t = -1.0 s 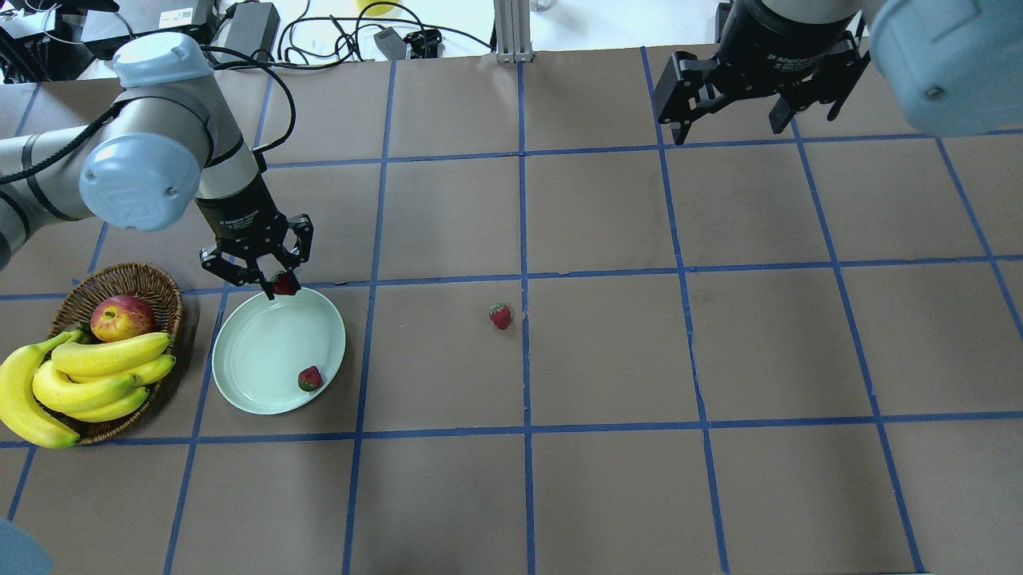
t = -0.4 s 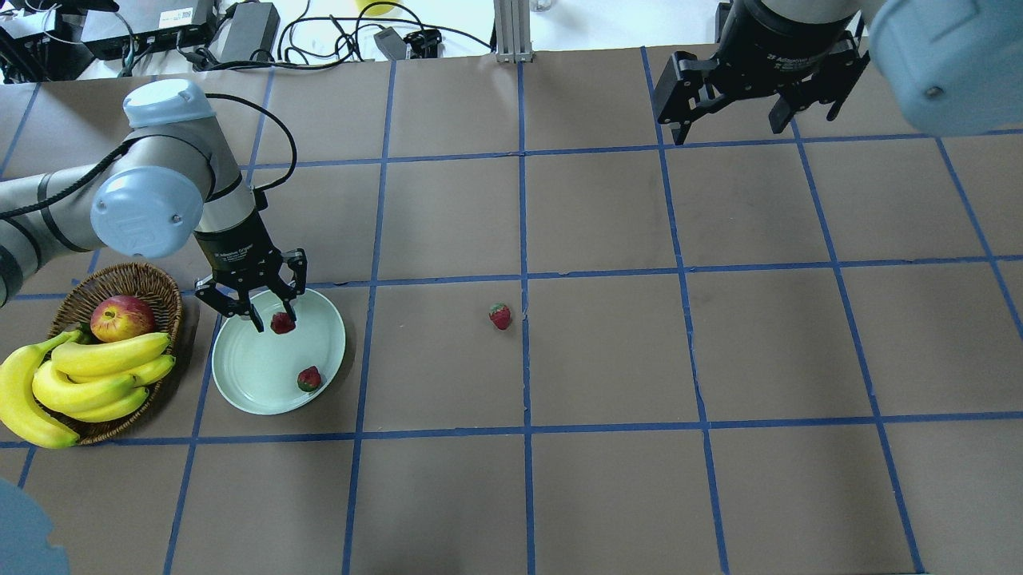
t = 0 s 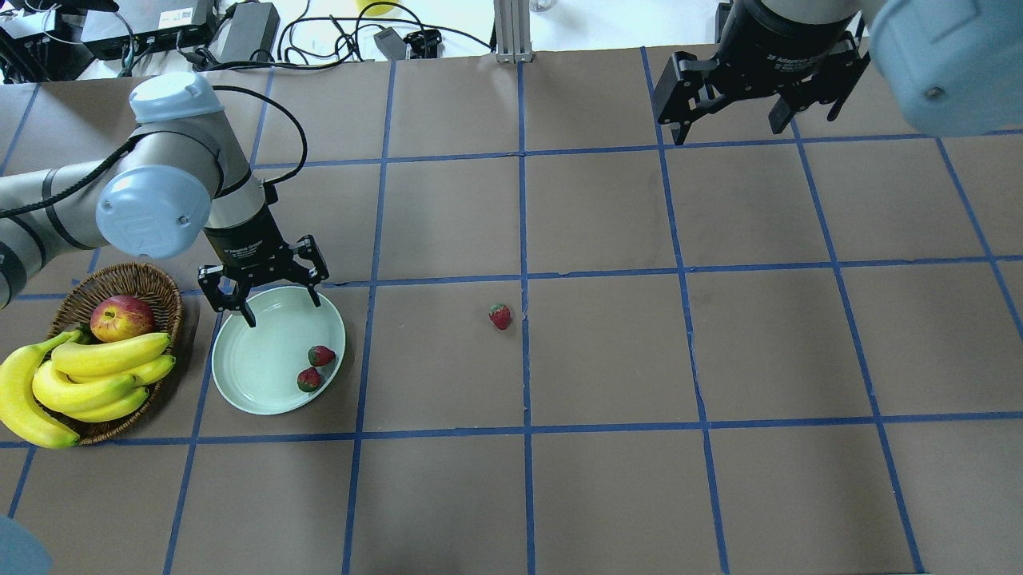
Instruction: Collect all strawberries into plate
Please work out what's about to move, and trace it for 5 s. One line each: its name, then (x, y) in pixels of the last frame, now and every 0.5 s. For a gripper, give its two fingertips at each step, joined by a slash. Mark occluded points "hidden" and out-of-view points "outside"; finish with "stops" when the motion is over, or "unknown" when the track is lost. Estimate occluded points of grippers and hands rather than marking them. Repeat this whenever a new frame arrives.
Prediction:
red strawberry: (500, 316) (500, 316) (500, 316) (500, 316) (500, 316) (487, 308) (434, 280) (320, 286) (262, 303) (283, 321) (291, 321)
robot's left gripper: (260, 326)/(310, 309) (346, 298)/(405, 277) (420, 297)/(475, 270) (462, 316)/(511, 287) (477, 329)/(518, 302) (491, 321)/(507, 311) (435, 285)/(454, 278) (321, 286)/(342, 285) (257, 310)/(278, 310) (230, 302)/(282, 303) (199, 242)/(266, 240)

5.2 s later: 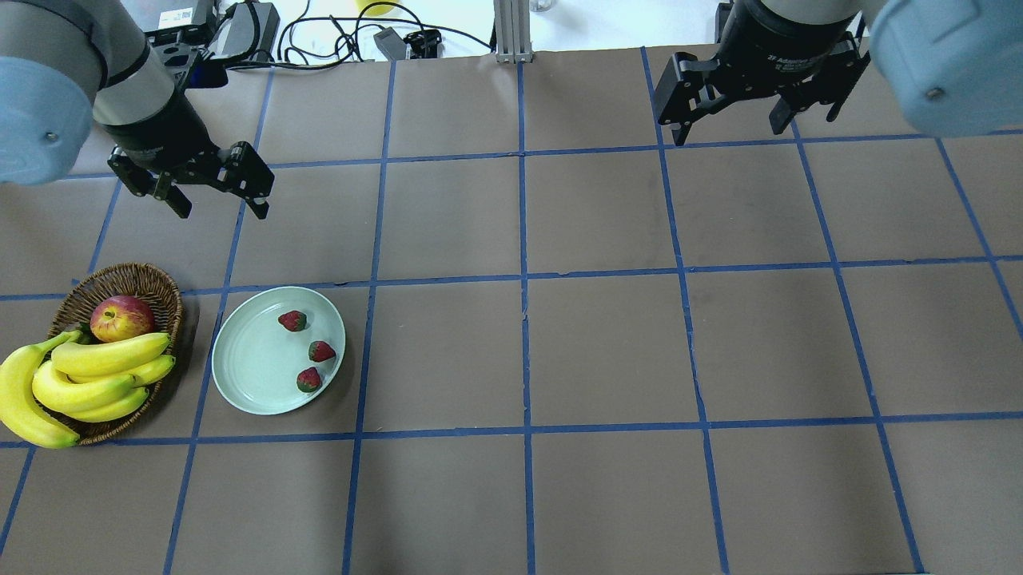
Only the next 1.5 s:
robot's left gripper: (192, 219)/(262, 218) (213, 195)/(294, 194) (207, 209)/(293, 209) (215, 228)/(300, 228)

